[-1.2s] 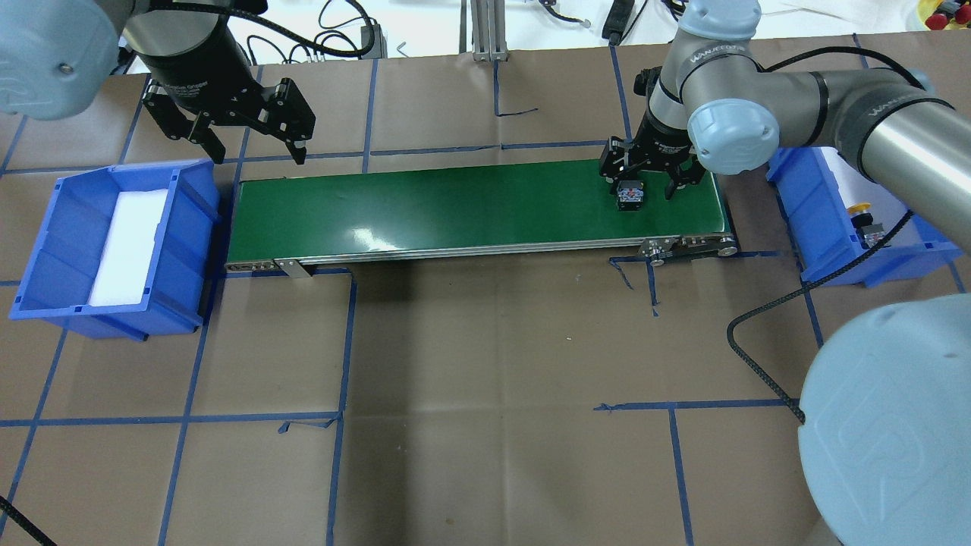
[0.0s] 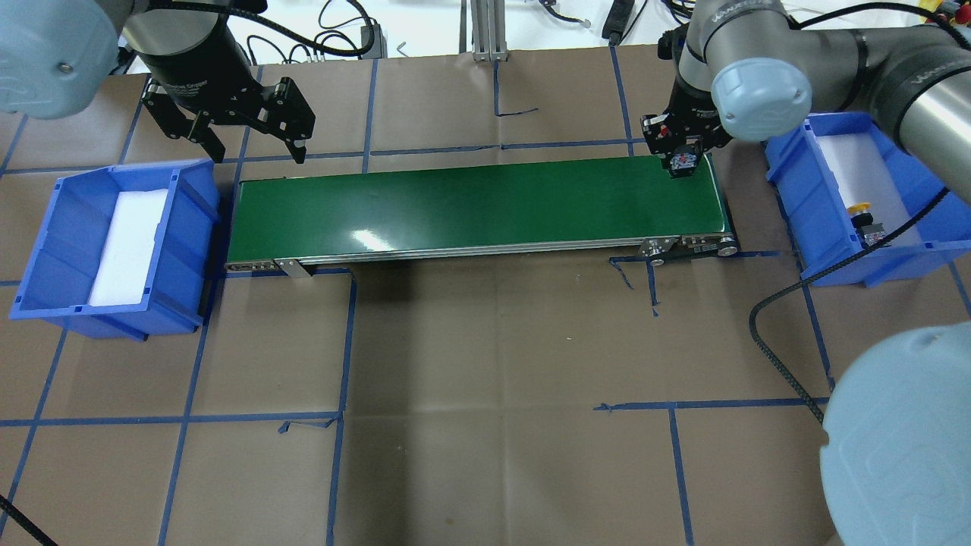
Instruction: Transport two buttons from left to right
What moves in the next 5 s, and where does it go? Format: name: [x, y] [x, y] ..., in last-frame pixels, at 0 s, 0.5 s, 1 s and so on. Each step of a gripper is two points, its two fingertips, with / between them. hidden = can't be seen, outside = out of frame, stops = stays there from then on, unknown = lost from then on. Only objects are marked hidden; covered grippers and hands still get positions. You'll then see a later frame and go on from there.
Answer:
red-capped push button: [683, 158] [754, 145] [816, 143] [858, 146] [850, 158] [849, 168] [847, 172] stops
robot's right gripper: [670, 163]/[696, 161] [808, 128]/[836, 125] [870, 126]/[898, 124] [848, 151]/[873, 148] [840, 164]/[864, 160] [837, 175]/[860, 172] [836, 181]/[859, 178] [834, 181]/[857, 178] [822, 174]/[865, 169] [839, 147]/[892, 140] [870, 97]/[935, 85]

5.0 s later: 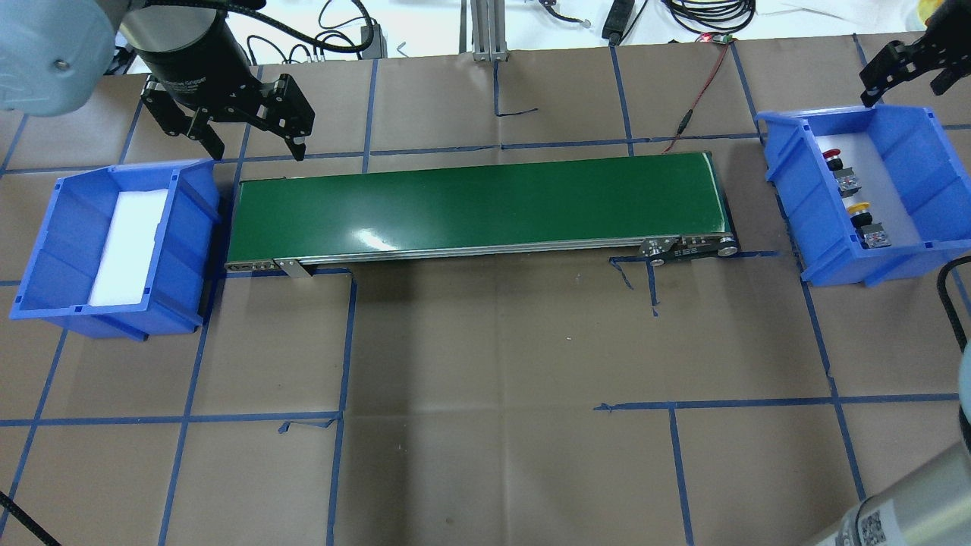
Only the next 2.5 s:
robot's right gripper: [870, 98]/[935, 87] [822, 82]/[897, 79] [667, 120]/[746, 121] [646, 144]/[728, 144] [651, 150]/[735, 149] [651, 150]/[735, 149]

